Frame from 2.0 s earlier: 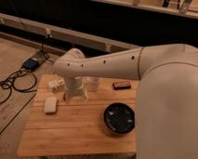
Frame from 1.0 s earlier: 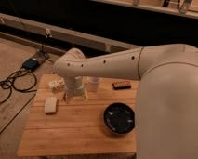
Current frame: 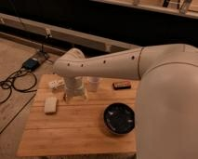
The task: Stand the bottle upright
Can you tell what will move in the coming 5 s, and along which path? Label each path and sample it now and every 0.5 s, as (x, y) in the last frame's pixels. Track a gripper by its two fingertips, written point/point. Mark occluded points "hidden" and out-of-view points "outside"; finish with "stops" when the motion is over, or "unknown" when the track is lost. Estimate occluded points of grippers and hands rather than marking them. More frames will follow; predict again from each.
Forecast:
robot's right gripper: (70, 105)/(89, 103) (70, 105)/(89, 103) (70, 105)/(89, 103) (69, 103)/(88, 102) (67, 90)/(86, 91) (59, 82)/(77, 82) (52, 78)/(69, 79) (50, 79)/(66, 80) (44, 77)/(59, 77) (41, 77)/(56, 76) (43, 79)/(58, 78)

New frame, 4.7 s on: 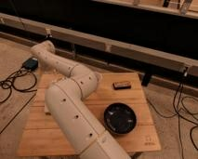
clear plastic bottle with white label: (62, 83) (63, 84) (64, 85) (69, 86) (76, 85) hidden hidden hidden hidden (78, 85) hidden
robot's right gripper: (42, 77)/(57, 76) (44, 80)/(58, 79) (46, 87)/(60, 85) (48, 90)/(62, 88) (57, 92)/(71, 90) (53, 94)/(68, 92) (50, 95)/(66, 89) (57, 89)/(73, 83) (60, 85)/(75, 78) (66, 85)/(80, 77) (66, 83)/(79, 74)

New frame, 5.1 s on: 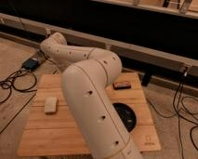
robot's right gripper: (66, 83)/(79, 74) (66, 82)/(79, 73) (68, 85)/(80, 77) (69, 86)/(81, 78) (69, 86)/(81, 78) (68, 84)/(80, 78) (69, 84)/(81, 77) (68, 86)/(80, 79) (68, 89)/(80, 82) (72, 87)/(77, 85) (73, 86)/(74, 85)

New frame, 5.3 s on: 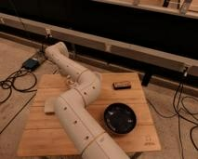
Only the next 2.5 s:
clear plastic bottle with white label: (74, 85) (68, 81) (65, 82) (67, 89) (68, 97) (71, 89)
robot's right gripper: (72, 85)/(73, 84) (68, 81)/(69, 80) (61, 77)/(62, 77) (58, 79)/(59, 78) (65, 92)/(66, 91) (68, 86)/(70, 86)

